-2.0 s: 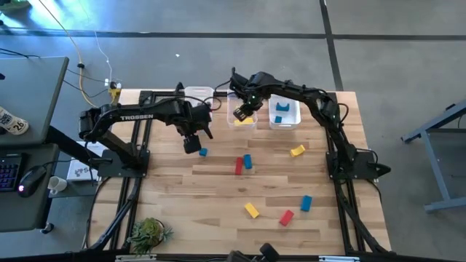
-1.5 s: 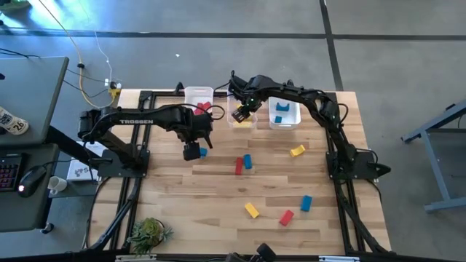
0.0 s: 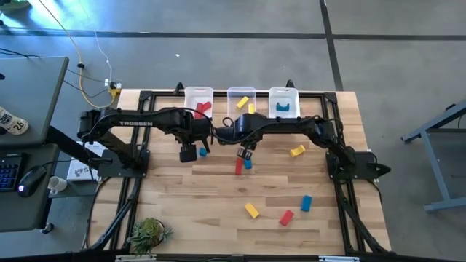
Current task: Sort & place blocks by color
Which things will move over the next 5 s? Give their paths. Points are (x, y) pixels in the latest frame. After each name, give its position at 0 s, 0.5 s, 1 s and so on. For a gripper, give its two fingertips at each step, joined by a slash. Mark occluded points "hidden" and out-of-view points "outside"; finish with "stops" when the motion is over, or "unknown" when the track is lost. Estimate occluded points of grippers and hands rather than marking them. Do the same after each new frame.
robot's left gripper: (190, 137)/(191, 147) (190, 138)/(191, 148) (190, 139)/(191, 148) (192, 138)/(193, 148) (193, 138)/(194, 148) (196, 138)/(196, 148) (200, 137)/(200, 147) (202, 137)/(202, 147) (202, 137)/(202, 147) (202, 137)/(202, 147) (206, 136)/(206, 146)
robot's right gripper: (252, 141)/(254, 135) (250, 151)/(252, 145) (255, 158)/(256, 152) (289, 165)/(293, 159) (307, 182)/(313, 178) (308, 200)/(321, 196) (304, 203)/(317, 202) (301, 205)/(314, 204) (301, 204)/(314, 203) (301, 203)/(309, 203) (302, 199)/(307, 199)

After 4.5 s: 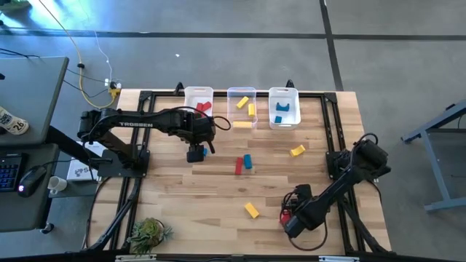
robot's left gripper: (202, 137)/(202, 147) (206, 136)/(206, 146) (206, 136)/(207, 146) (205, 138)/(207, 148) (207, 148)/(206, 158) (199, 157)/(198, 168) (204, 161)/(203, 172) (222, 173)/(219, 183) (213, 159)/(211, 169) (206, 145)/(206, 156) (203, 133)/(205, 144)
robot's right gripper: (301, 203)/(309, 203) (302, 199)/(307, 199) (290, 178)/(295, 177) (285, 148)/(290, 146) (286, 122)/(291, 121) (283, 108)/(287, 107) (281, 107)/(287, 105) (272, 109)/(281, 106) (257, 133)/(264, 128) (241, 159)/(246, 152) (240, 171)/(243, 163)

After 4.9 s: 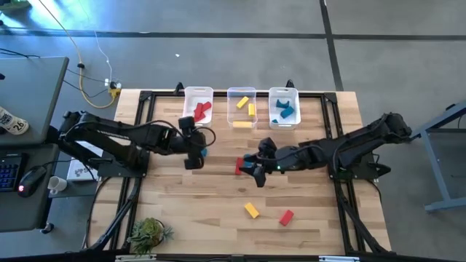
robot's left gripper: (203, 135)/(205, 146) (203, 130)/(205, 141) (204, 131)/(206, 142) (204, 132)/(206, 142) (204, 132)/(206, 142) (204, 132)/(206, 142) (204, 134)/(206, 144) (204, 141)/(205, 152) (192, 143)/(193, 153) stops
robot's right gripper: (239, 169)/(243, 161) (236, 180)/(239, 173) (231, 187)/(237, 178) (241, 198)/(248, 190) (244, 206)/(252, 198) (250, 216)/(257, 208) (253, 215)/(256, 212) (247, 201)/(250, 198) (246, 162)/(249, 159) (245, 118)/(248, 115) (241, 109)/(244, 106)

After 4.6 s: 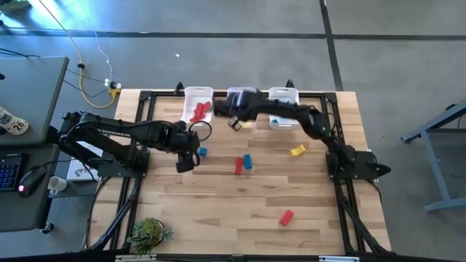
robot's left gripper: (191, 143)/(193, 153) (189, 145)/(191, 155) (189, 151)/(190, 162) stops
robot's right gripper: (246, 112)/(249, 108) (240, 110)/(243, 108) (242, 110)/(247, 106) (238, 115)/(244, 110) (240, 136)/(246, 128) (245, 153)/(249, 144) (261, 163)/(263, 154) (272, 172)/(278, 164) (255, 173)/(264, 168) (242, 164)/(250, 159) (242, 160)/(251, 156)

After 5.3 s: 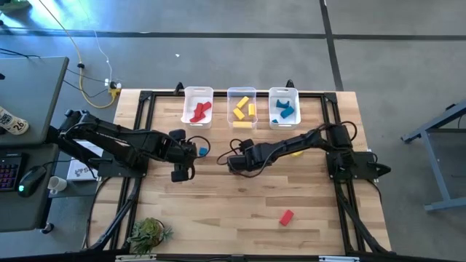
blue oblong block: hidden hidden hidden hidden hidden hidden hidden (282, 119) (286, 119) (292, 119) (292, 119)
robot's right gripper: (244, 161)/(253, 157) (247, 163)/(254, 160) (253, 162)/(257, 160) (269, 140)/(272, 138) (283, 111)/(287, 109) (288, 108)/(294, 104) (282, 123)/(287, 117) (276, 155)/(279, 148) (283, 184)/(283, 176) (293, 203)/(291, 195) (291, 220)/(287, 211)

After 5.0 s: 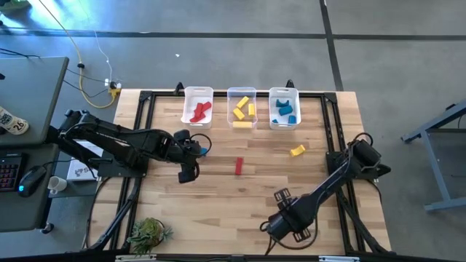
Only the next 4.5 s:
robot's left gripper: (197, 152)/(199, 163) (198, 153)/(199, 163) (198, 153)/(200, 163) (198, 153)/(200, 163) (198, 153)/(200, 163) (199, 153)/(200, 163) (199, 153)/(200, 163) (199, 153)/(200, 163) (204, 153)/(205, 164) (222, 156)/(221, 168)
robot's right gripper: (291, 220)/(287, 211) (291, 222)/(285, 214) (290, 221)/(284, 214) (289, 221)/(283, 214) (288, 221)/(285, 217) (283, 209)/(283, 204) (271, 199)/(271, 194) (255, 184)/(256, 179) (245, 173)/(246, 168) (237, 166)/(239, 160)

